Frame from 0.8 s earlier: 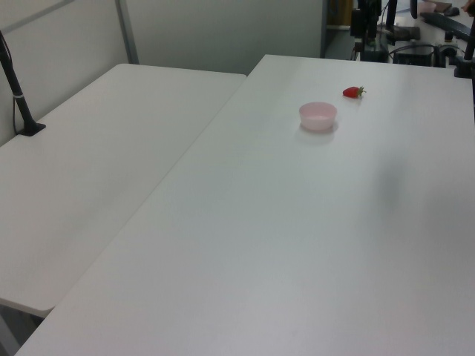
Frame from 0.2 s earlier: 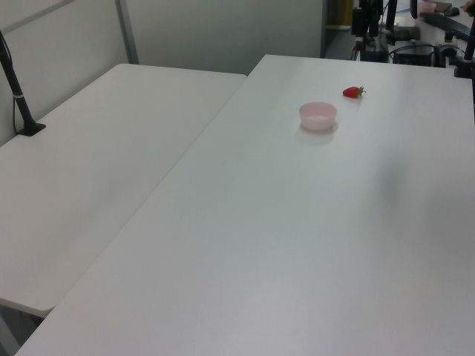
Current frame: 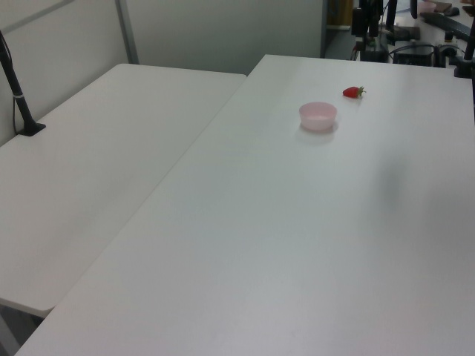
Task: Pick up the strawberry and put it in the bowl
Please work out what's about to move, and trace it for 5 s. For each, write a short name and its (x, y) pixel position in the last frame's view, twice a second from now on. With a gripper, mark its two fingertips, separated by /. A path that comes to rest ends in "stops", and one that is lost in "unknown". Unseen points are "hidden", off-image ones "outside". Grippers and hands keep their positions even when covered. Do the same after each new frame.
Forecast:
gripper: (374, 37)/(362, 51) (373, 36)/(361, 50) (364, 43)/(350, 56) (355, 56)/(339, 69) (351, 68)/(335, 81) (351, 78)/(334, 90) (350, 88)/(332, 100) (345, 95)/(327, 106) (350, 93)/(331, 103) (361, 76)/(342, 85) (363, 86)/(344, 95)

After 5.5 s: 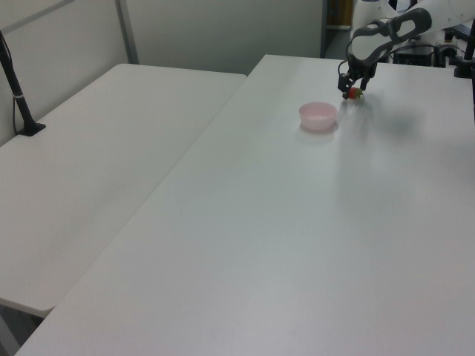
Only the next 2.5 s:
red strawberry: (353, 93) (352, 93) (340, 91) (321, 100) (312, 117) (312, 119)
gripper: (362, 90)/(346, 99) (357, 93)/(346, 98) (347, 94)/(339, 99) (324, 97)/(315, 102) (319, 91)/(302, 103) (335, 72)/(322, 88)

